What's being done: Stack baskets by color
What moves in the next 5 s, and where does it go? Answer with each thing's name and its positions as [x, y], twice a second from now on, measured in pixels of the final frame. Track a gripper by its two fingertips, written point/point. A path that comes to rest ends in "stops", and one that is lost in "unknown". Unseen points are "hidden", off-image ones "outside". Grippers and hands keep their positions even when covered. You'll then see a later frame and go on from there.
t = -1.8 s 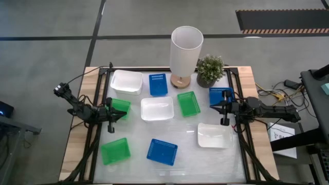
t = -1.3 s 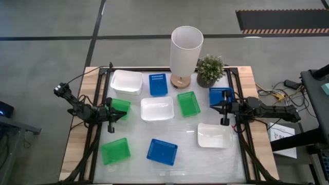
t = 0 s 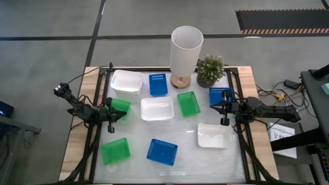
robot's left gripper: [127, 113]/[127, 114] [127, 113]/[127, 114] [127, 113]/[127, 114] [127, 113]/[127, 114] [122, 107]/[122, 107] [118, 103]/[118, 103] [123, 110]/[123, 110] [124, 111]/[124, 111] [122, 109]/[122, 109] [114, 100]/[114, 100] [115, 101]/[115, 102]
robot's right gripper: [209, 107]/[209, 107] [209, 107]/[209, 107] [209, 107]/[209, 107] [209, 106]/[209, 106] [211, 111]/[211, 111] [204, 106]/[204, 106] [192, 110]/[192, 110] [187, 116]/[187, 116] [191, 116]/[191, 116] [189, 119]/[189, 117] [188, 118]/[187, 113]

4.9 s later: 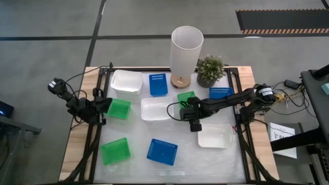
green plastic basket: [189, 104] [188, 104] [188, 103] [186, 103] [184, 101] [178, 112] [171, 125] [166, 130] stops
robot's left gripper: [114, 101]/[114, 101] [115, 102]/[115, 102] [115, 102]/[115, 102] [115, 101]/[115, 102] [115, 103]/[115, 104] [128, 119]/[128, 119] [151, 128]/[150, 131] [160, 126]/[158, 135] [164, 133]/[160, 141] [164, 136]/[163, 137] [161, 137]/[161, 138]
robot's right gripper: [189, 118]/[188, 112] [187, 117]/[187, 113] [187, 115]/[187, 112] [185, 113]/[185, 113] [185, 111]/[185, 111] [179, 126]/[179, 126] [178, 135]/[178, 135] [175, 140]/[175, 140] [174, 140]/[174, 140] [174, 140]/[174, 140] [175, 140]/[171, 136]

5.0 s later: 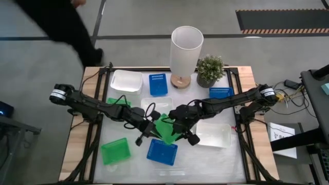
green plastic basket: [167, 129] [153, 122] [140, 114] [128, 108] [122, 105] [121, 105] [119, 107] stops
robot's left gripper: [161, 137]/[161, 138] [151, 132]/[151, 132] [136, 120]/[136, 120] [123, 116]/[123, 116] [118, 113]/[118, 113] [118, 113]/[118, 113] [121, 109]/[120, 112] [128, 111]/[127, 115] [147, 116]/[147, 120] [153, 117]/[153, 123] [160, 118]/[160, 125]
robot's right gripper: [175, 140]/[171, 136] [184, 134]/[180, 127] [189, 133]/[185, 127] [188, 135]/[185, 129] [188, 134]/[185, 129] [188, 134]/[185, 129] [188, 134]/[185, 129] [188, 134]/[185, 129] [185, 128]/[184, 123] [186, 127]/[186, 123] [188, 128]/[187, 124]

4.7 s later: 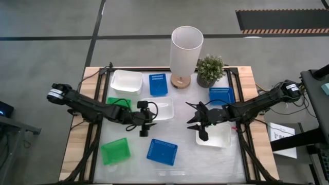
white plastic basket: [157, 109] [157, 109] [157, 109] [157, 108] [154, 104] [138, 87] [128, 75] [127, 76] [126, 76] stops
robot's left gripper: [156, 115]/[157, 122] [161, 117]/[161, 123] [160, 117]/[160, 123] [159, 119]/[159, 119] [152, 116]/[152, 116] [133, 95]/[133, 95] [127, 85]/[127, 85] [125, 84]/[125, 84] stops

